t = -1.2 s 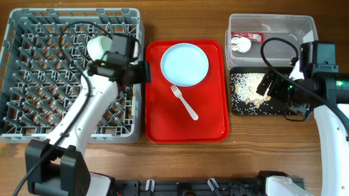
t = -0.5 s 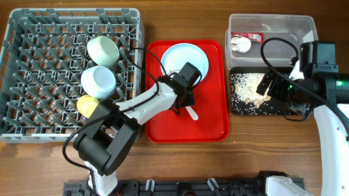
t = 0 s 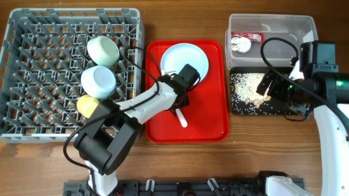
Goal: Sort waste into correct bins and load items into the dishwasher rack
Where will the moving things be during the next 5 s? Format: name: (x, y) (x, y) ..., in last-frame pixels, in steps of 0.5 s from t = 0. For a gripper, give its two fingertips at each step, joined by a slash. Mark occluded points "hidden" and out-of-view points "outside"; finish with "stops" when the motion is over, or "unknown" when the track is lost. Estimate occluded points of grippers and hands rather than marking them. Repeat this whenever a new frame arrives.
white plastic fork: (176, 104) (157, 92) (126, 71) (132, 73) stops
light blue plate: (184, 65) (184, 65) (184, 65) (184, 65) (182, 67) (173, 76) (172, 61) (140, 48) (132, 51) (131, 57) (131, 61)
robot's left gripper: (172, 103)/(176, 102) (161, 86)/(162, 86) (123, 61)/(123, 61) (130, 61)/(149, 64) (190, 72)/(208, 84) (189, 90)/(192, 92) (198, 82)/(198, 82) (148, 42)/(148, 42) (125, 48)/(137, 41) (91, 78)/(117, 67) (92, 101)/(121, 91)
robot's right gripper: (259, 87)/(287, 102) (259, 87)/(287, 102) (259, 87)/(287, 102) (259, 87)/(287, 101) (259, 87)/(287, 101) (259, 86)/(287, 101) (259, 86)/(287, 101) (259, 86)/(287, 101) (259, 86)/(287, 101) (230, 72)/(257, 74) (223, 85)/(250, 89)

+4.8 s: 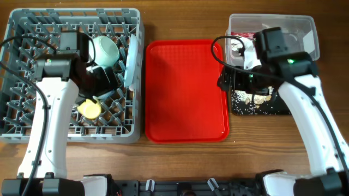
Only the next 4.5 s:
robot's left gripper: (87, 98)/(115, 86) (93, 109)/(122, 102) (91, 113)/(120, 107) (91, 113)/(120, 107) (91, 113)/(120, 107) (91, 113)/(120, 107) (91, 113)/(120, 107) (91, 104)/(119, 102) (97, 104)/(124, 104) (97, 104)/(124, 104)
robot's right gripper: (219, 84)/(245, 87) (238, 94)/(268, 95) (249, 101)/(280, 103) (263, 97)/(297, 98) (254, 96)/(285, 93) (244, 101)/(273, 98) stops

